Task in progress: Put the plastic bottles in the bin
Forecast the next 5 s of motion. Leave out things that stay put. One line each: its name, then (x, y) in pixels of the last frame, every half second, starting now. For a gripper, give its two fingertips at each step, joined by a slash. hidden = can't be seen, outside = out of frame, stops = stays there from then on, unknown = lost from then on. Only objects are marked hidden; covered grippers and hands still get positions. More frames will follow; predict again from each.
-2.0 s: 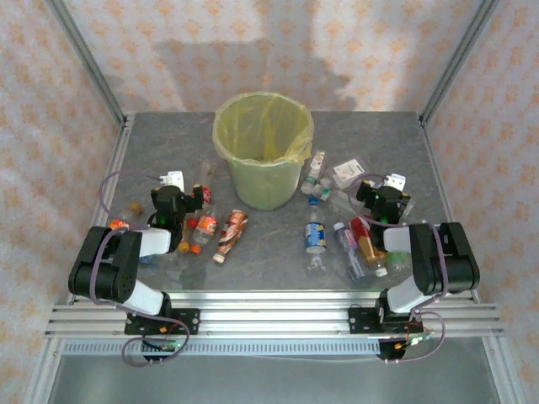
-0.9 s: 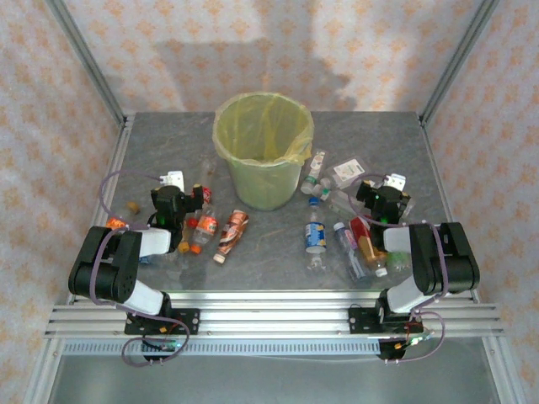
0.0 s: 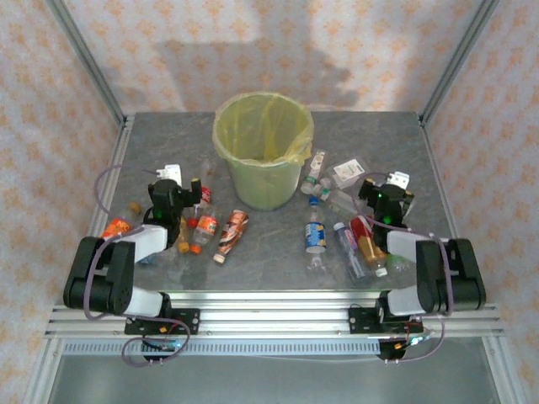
clear bottle with orange label: (120, 224) (117, 224) hidden (120, 224) (120, 224) (122, 224) (124, 223) (124, 223) (124, 222) (123, 214) (124, 181)
left gripper: (152, 186)/(195, 180) (135, 167)/(183, 157) (105, 162)/(163, 158) (104, 182)/(155, 184) (108, 205)/(144, 205) (111, 208)/(144, 209) (113, 212)/(144, 212) (116, 211)/(141, 212) (120, 208)/(135, 208) (119, 197)/(133, 196) (117, 160)/(134, 159)
right gripper: (368, 180)/(411, 194) (383, 170)/(427, 194) (393, 182)/(434, 205) (394, 185)/(438, 206) (392, 180)/(444, 203) (396, 180)/(449, 203) (399, 180)/(454, 203) (402, 181)/(458, 204) stops

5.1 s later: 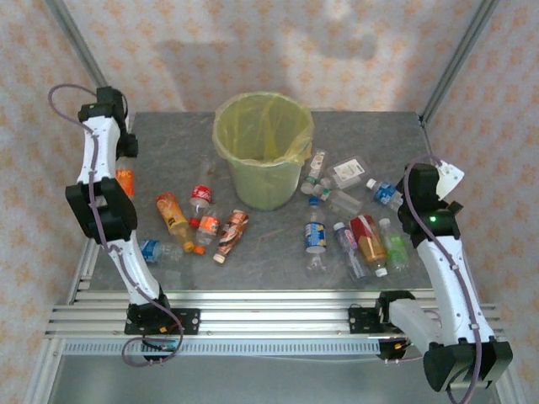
clear bottle with orange label: (124, 174) (163, 130) (215, 97) (257, 107) (261, 135) (262, 149) (265, 154) hidden hidden hidden hidden
left gripper: (116, 152)/(135, 151) (152, 108)/(169, 105) (199, 79)/(216, 74) (247, 88)/(264, 87) (255, 111)/(275, 112) (247, 115)/(274, 115) (223, 115)/(261, 112) (171, 129)/(221, 118) (162, 133)/(214, 120) (158, 136)/(212, 121) (153, 140)/(207, 121)
right gripper: (403, 183)/(460, 206) (397, 183)/(452, 206) (392, 189)/(442, 208) (391, 194)/(440, 211) (386, 203)/(432, 219) (371, 211)/(414, 229) (353, 219)/(391, 239) (335, 230)/(372, 245) (334, 237)/(369, 251) (331, 241)/(365, 252) (331, 241)/(357, 248)

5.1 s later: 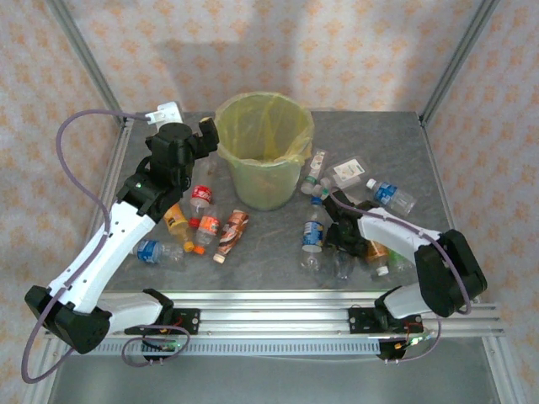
slim clear bottle with white cap: (343, 250) (341, 206) (339, 162) (338, 119) (291, 104) (266, 116) (265, 133) (264, 147) (261, 159) (262, 164) (262, 164)
left gripper: (152, 141)/(206, 120) (148, 143)/(203, 122) (145, 145)/(200, 123) (141, 146)/(196, 125) (138, 152)/(193, 131) (133, 161)/(186, 136) (120, 174)/(172, 142) (120, 189)/(168, 164) (123, 211)/(166, 193) (126, 236)/(164, 213) (139, 259)/(168, 222)
right gripper: (331, 241)/(355, 247) (330, 200)/(353, 205) (328, 159)/(350, 163) (327, 119)/(347, 120) (282, 102)/(301, 105) (257, 112)/(276, 114) (253, 128)/(273, 129) (253, 129)/(282, 130) (255, 121)/(292, 123) (273, 122)/(314, 124) (309, 140)/(356, 141)

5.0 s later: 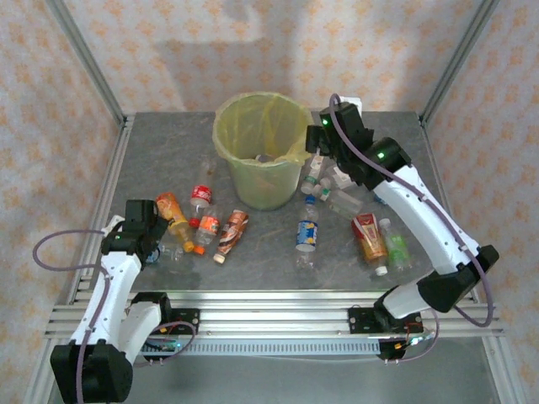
blue-label bottle with white cap: (157, 252) (157, 252) (156, 252) (155, 252) (148, 237) (141, 211) (145, 157) (200, 138) (255, 119) (263, 125) (260, 138)
left gripper: (139, 259)/(168, 222) (145, 270)/(170, 226) (147, 267)/(167, 232) (149, 264)/(163, 238) (142, 247)/(156, 225) (136, 219)/(150, 200) (138, 162)/(155, 146) (195, 137)/(213, 130) (252, 111)/(271, 113) (259, 116)/(279, 122) (256, 130)/(275, 137)
right gripper: (309, 140)/(356, 141) (316, 144)/(371, 145) (317, 146)/(372, 147) (318, 149)/(374, 149) (328, 154)/(382, 159) (342, 162)/(391, 171) (364, 174)/(408, 190) (372, 190)/(416, 207) (380, 205)/(424, 223) (380, 208)/(425, 226) (378, 208)/(422, 227)

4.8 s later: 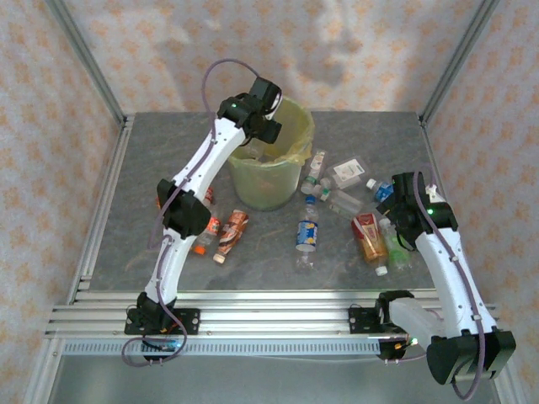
blue-label bottle with white cap: (261, 135) (259, 143) (254, 159) stops
green-label bottle: (396, 246) (396, 246) (396, 246) (396, 246) (396, 246) (397, 237) (399, 233) hidden hidden hidden hidden
red and gold label bottle: (371, 242) (371, 242) (371, 242) (371, 242) (371, 242) (358, 238) stops
left gripper: (257, 127)/(276, 135) (254, 134)/(272, 141) (238, 129)/(274, 139) (233, 124)/(272, 132) (227, 126)/(269, 130) (226, 126)/(270, 130) (226, 126)/(270, 130) (219, 127)/(264, 130) (211, 129)/(257, 130) (202, 130)/(249, 130) (189, 133)/(238, 131)
right gripper: (380, 208)/(424, 226) (376, 209)/(419, 229) (376, 214)/(416, 242) (379, 223)/(417, 255) (378, 229)/(418, 258) (377, 222)/(414, 248) (379, 220)/(412, 244) (381, 207)/(410, 228) (383, 191)/(408, 209) (385, 175)/(405, 189) (336, 158)/(357, 167)

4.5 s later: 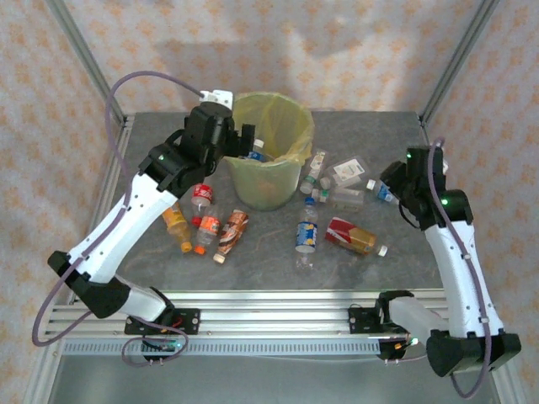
left gripper: (202, 130)/(249, 130) (189, 133)/(238, 131) (176, 136)/(227, 132) (168, 137)/(219, 132) (168, 137)/(219, 132) (168, 137)/(219, 132) (163, 139)/(217, 130) (159, 141)/(216, 129) stops
right gripper: (385, 175)/(405, 189) (336, 158)/(357, 167) (288, 140)/(308, 145) (259, 136)/(279, 138) (254, 142)/(289, 148) (252, 135)/(292, 140) (281, 121)/(325, 125) (324, 158)/(365, 175) (339, 211)/(374, 246) (339, 225)/(368, 264) (343, 221)/(367, 258)

